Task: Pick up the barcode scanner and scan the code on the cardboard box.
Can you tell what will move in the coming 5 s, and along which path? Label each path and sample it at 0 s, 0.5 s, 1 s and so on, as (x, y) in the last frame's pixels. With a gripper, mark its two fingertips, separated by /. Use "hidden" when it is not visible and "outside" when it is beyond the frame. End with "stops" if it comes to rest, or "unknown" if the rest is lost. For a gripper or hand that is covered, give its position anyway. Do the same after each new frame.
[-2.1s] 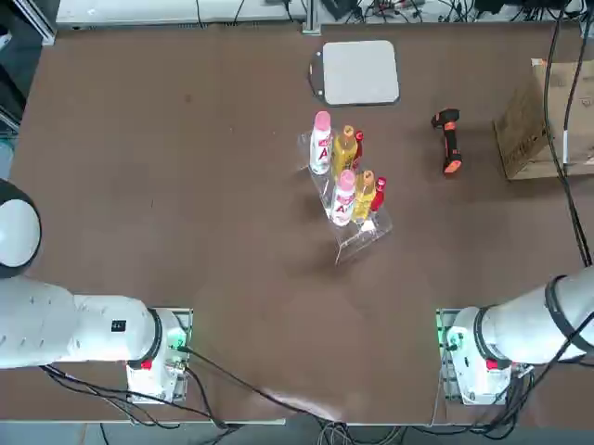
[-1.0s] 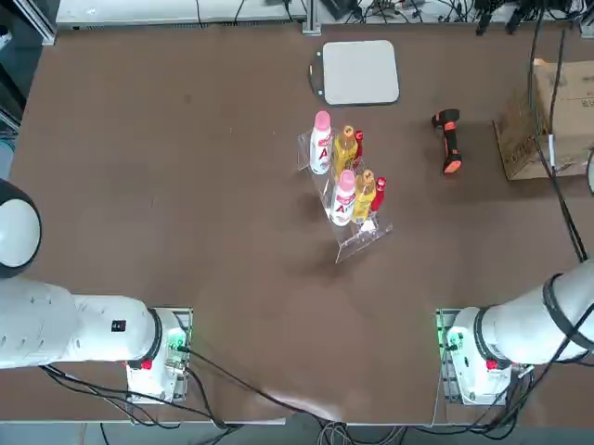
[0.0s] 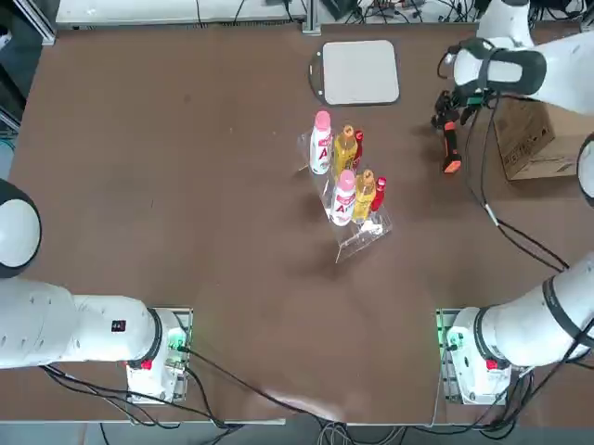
black and orange barcode scanner: (449, 141) (449, 141) (449, 141) (449, 141) (450, 141) (453, 140) (463, 123) (492, 94) (551, 79) (588, 88) (586, 86)
right gripper: (437, 126)/(462, 123) (437, 126)/(461, 124) (435, 135)/(459, 133) (436, 137)/(459, 135) (440, 140)/(458, 139) (443, 141)/(459, 139) (452, 123)/(469, 121) (481, 95)/(500, 93) (536, 82)/(558, 81) (572, 91)/(592, 90) (569, 90)/(592, 89)

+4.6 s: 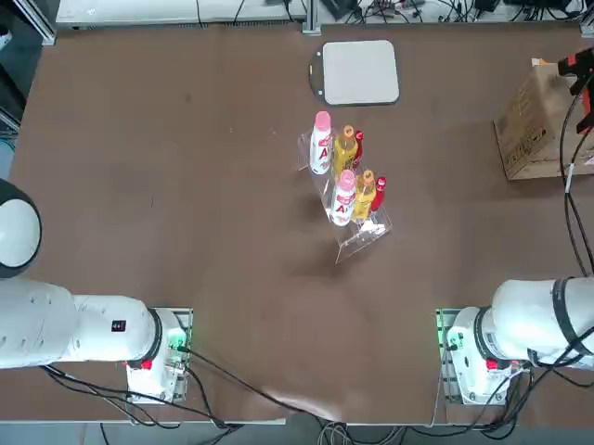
black and orange barcode scanner: (588, 88) (585, 86) (581, 85) (580, 86) (576, 82) (546, 73) (495, 85) (458, 118) (450, 140) (442, 150) (442, 149)
right gripper: (572, 92)/(592, 91) (569, 89)/(592, 88) (565, 89)/(589, 88) (563, 91)/(587, 90) (560, 87)/(584, 86) (530, 77)/(554, 76) (482, 88)/(503, 86) (446, 118)/(465, 116) (439, 141)/(456, 140) (432, 151)/(450, 149) (430, 146)/(452, 144)

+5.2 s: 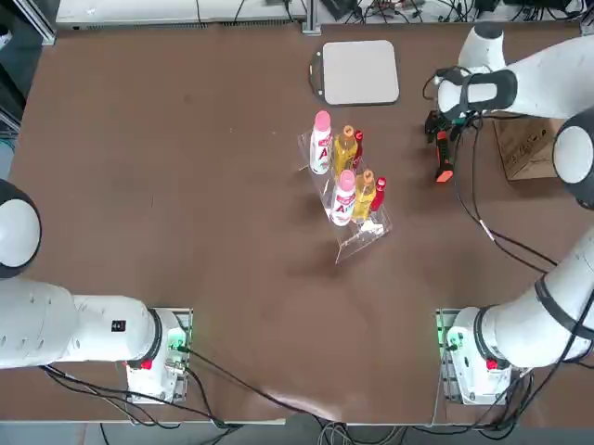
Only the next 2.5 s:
right gripper: (429, 142)/(453, 140) (452, 86)/(479, 86) (482, 43)/(514, 45) (496, 23)/(530, 27) (492, 27)/(524, 31) (489, 26)/(522, 31)

